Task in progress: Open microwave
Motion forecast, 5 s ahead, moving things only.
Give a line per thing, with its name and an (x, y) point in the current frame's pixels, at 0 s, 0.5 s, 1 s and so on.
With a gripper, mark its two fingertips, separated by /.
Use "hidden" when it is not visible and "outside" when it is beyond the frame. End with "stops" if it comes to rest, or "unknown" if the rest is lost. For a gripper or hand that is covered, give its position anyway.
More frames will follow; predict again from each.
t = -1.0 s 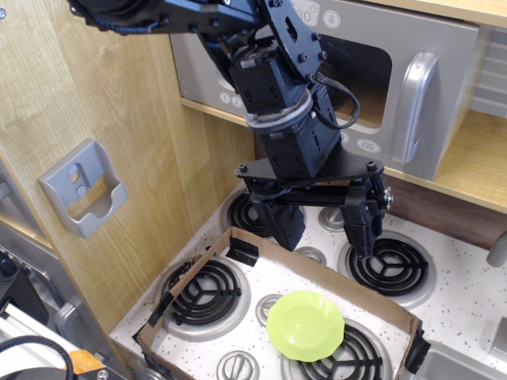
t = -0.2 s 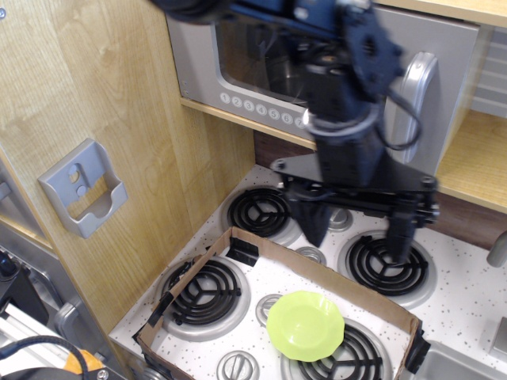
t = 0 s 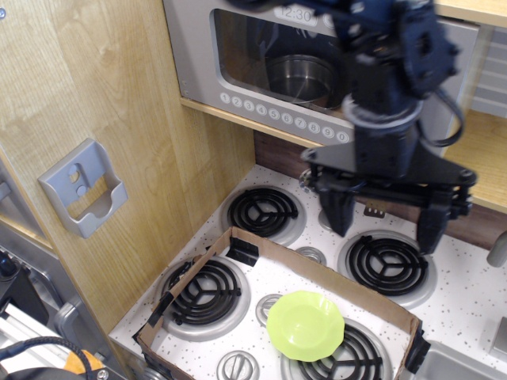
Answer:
gray microwave door: (314, 77) (314, 77) (314, 77) (314, 77) (314, 77) (314, 77) (310, 82) (302, 91) stops
black robot gripper: (341, 235)/(426, 253) (348, 194)/(426, 212) (355, 152)/(425, 171) (354, 132)/(420, 150) (358, 122)/(423, 138) (382, 126)/(418, 134) (373, 141)/(406, 146) (330, 215)/(397, 226) (371, 333)/(466, 345) (461, 276)/(505, 295) (505, 196)/(505, 218)

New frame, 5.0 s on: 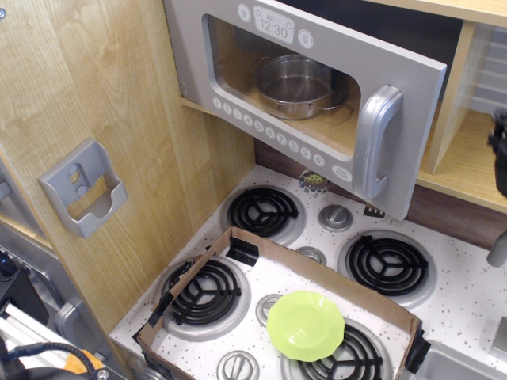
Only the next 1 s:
black robot gripper: (505, 196)/(505, 218) (465, 144)/(505, 165) (425, 154)/(488, 184)

